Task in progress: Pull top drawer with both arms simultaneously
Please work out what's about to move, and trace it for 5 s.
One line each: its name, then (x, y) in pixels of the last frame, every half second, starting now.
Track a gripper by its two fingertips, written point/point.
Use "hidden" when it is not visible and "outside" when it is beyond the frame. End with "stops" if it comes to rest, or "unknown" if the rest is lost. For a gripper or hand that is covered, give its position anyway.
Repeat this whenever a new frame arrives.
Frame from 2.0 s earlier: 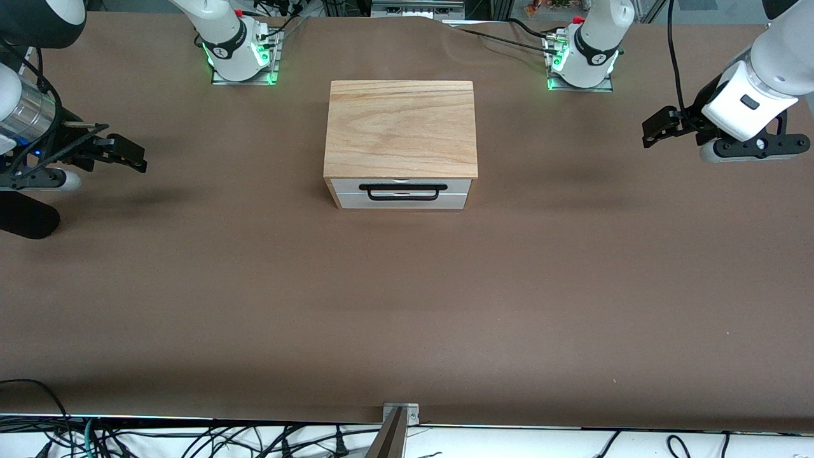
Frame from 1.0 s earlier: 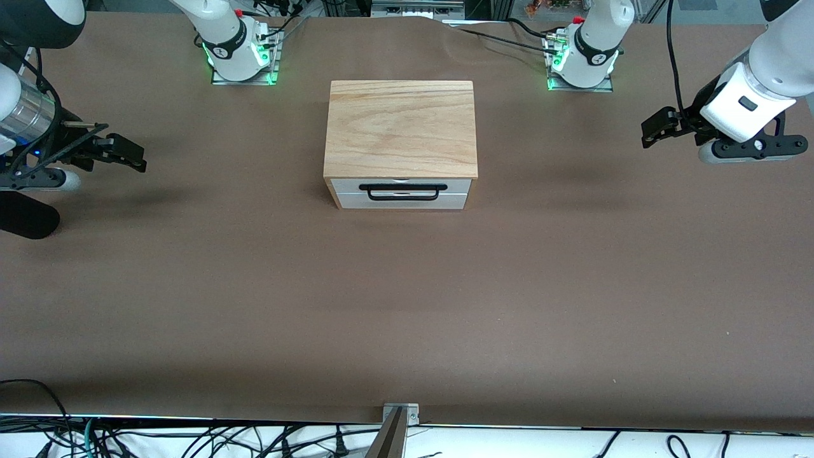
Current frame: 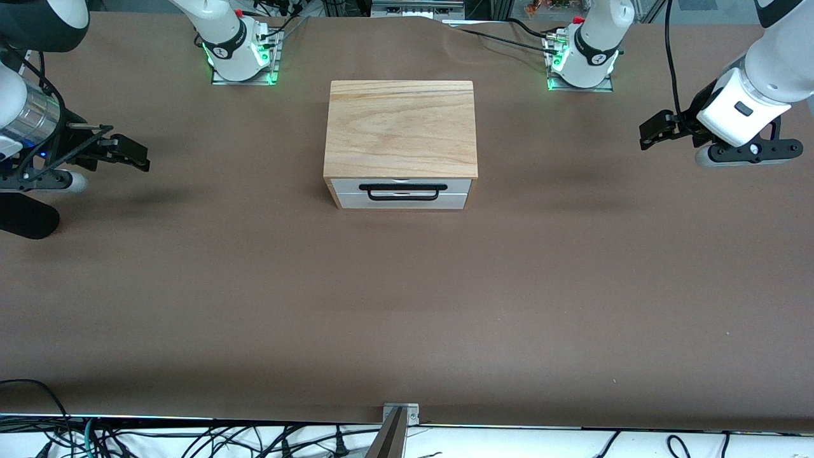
robot's left gripper: (643, 144)/(691, 142) (642, 152)/(689, 150) (599, 193)/(635, 191) (526, 228)/(545, 231) (493, 239)/(499, 247) (449, 226)/(448, 238) (445, 208)/(444, 225) (437, 191)/(436, 206) (431, 190)/(430, 200) stops
robot's right gripper: (97, 167)/(145, 168) (104, 166)/(150, 166) (168, 171)/(201, 167) (246, 183)/(261, 174) (297, 204)/(298, 190) (339, 200)/(338, 190) (360, 190)/(360, 182) (363, 193)/(363, 186) (365, 194)/(364, 189) (371, 197)/(372, 192) (375, 195)/(375, 191)

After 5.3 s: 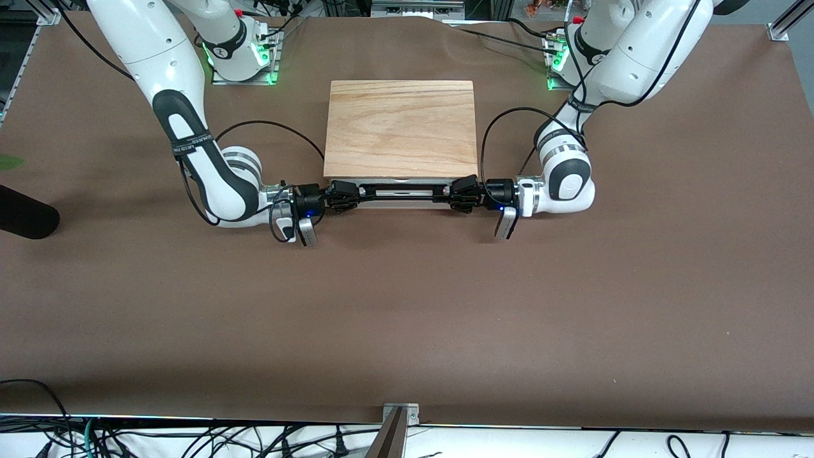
wooden drawer with white front and black handle: (401, 144) (401, 145) (401, 146) (401, 155) (402, 167) (402, 179) (402, 189) (403, 198) stops
robot's left gripper: (433, 194)/(432, 198) (433, 194)/(432, 198) (433, 195)/(433, 199) (434, 206)/(434, 209) (437, 223)/(437, 226) (438, 234)/(437, 237) (439, 246)/(438, 249) (440, 255)/(440, 257) (445, 256)/(443, 261) (457, 254)/(455, 263) (486, 246)/(489, 253)
robot's right gripper: (376, 194)/(376, 191) (376, 195)/(376, 192) (377, 197)/(377, 194) (377, 207)/(377, 204) (377, 222)/(377, 219) (377, 234)/(377, 231) (378, 246)/(377, 243) (379, 256)/(379, 253) (380, 258)/(379, 255) (360, 282)/(357, 271) (333, 270)/(337, 256)

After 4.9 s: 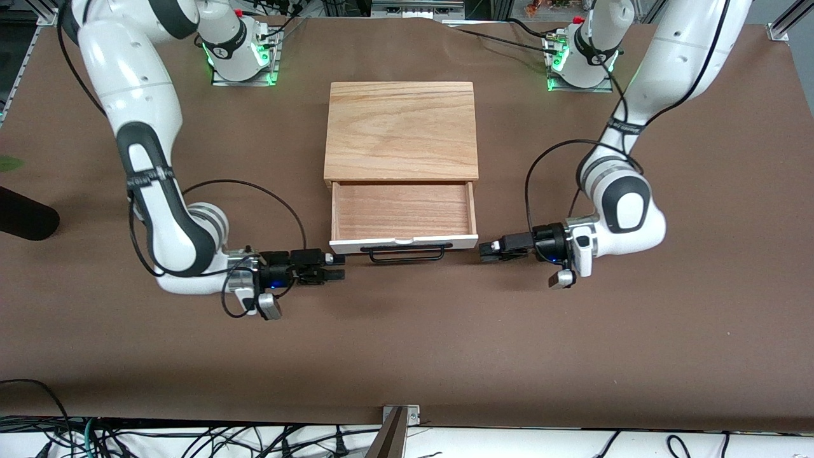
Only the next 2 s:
robot's left gripper: (480, 249)/(481, 256) (521, 224)/(538, 232) (568, 172)/(603, 183) (646, 142)/(695, 151) (665, 139)/(717, 145)
robot's right gripper: (344, 273)/(345, 259) (257, 244)/(280, 229) (152, 194)/(195, 184) (64, 155)/(112, 155) (64, 154)/(113, 153)

